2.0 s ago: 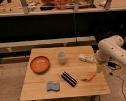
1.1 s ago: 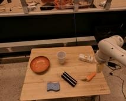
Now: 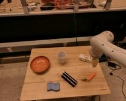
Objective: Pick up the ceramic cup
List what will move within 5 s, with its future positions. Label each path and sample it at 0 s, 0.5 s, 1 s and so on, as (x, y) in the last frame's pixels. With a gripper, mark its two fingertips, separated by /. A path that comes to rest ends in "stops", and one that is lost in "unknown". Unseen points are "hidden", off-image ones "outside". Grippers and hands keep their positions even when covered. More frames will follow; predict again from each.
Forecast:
robot's right gripper: (93, 67)/(88, 54) (89, 64)/(83, 51) (85, 62)/(78, 50) (82, 61)/(74, 50) (79, 61)/(71, 50) (76, 61)/(67, 51) (73, 61)/(64, 51) (71, 61)/(62, 52) (70, 62)/(61, 53) (69, 62)/(60, 54) (69, 62)/(60, 54)

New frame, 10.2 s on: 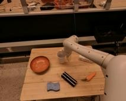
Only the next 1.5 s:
robot's right gripper: (68, 62)/(59, 54) (68, 62)/(59, 54) (67, 62)/(59, 55) (64, 60)/(61, 57)

